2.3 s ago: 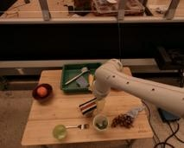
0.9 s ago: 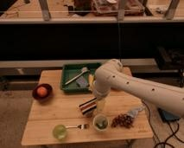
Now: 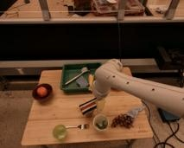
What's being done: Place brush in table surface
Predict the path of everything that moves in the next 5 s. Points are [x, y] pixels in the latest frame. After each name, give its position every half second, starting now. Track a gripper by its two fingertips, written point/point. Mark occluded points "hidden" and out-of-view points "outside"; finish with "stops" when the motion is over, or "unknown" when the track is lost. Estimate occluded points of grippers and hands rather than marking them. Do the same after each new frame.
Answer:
robot's right gripper: [97, 110]/[89, 90] [96, 105]/[88, 86] [92, 87]/[84, 70] [86, 74]/[79, 58] [89, 71]/[82, 57] [89, 73]/[77, 61] [88, 76]/[75, 66] [88, 77]/[74, 68] [88, 76]/[74, 68] [89, 75]/[74, 69] [87, 74]/[73, 69]

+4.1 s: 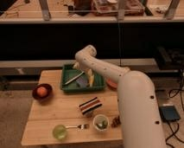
white long-handled brush: [77, 76] [77, 76] [77, 76] [77, 76] [77, 76] [76, 77] [77, 75] [77, 73] [74, 75] [65, 84] [59, 93]
robot's right gripper: [88, 76]/[74, 68] [88, 75]/[73, 69] [86, 74]/[72, 69] [85, 75]/[70, 71] [83, 76]/[70, 73] [80, 76]/[76, 75] [78, 75]/[77, 75] [79, 70]/[78, 69] [76, 69]/[75, 68] [68, 76]/[66, 76] [60, 87]/[59, 86]

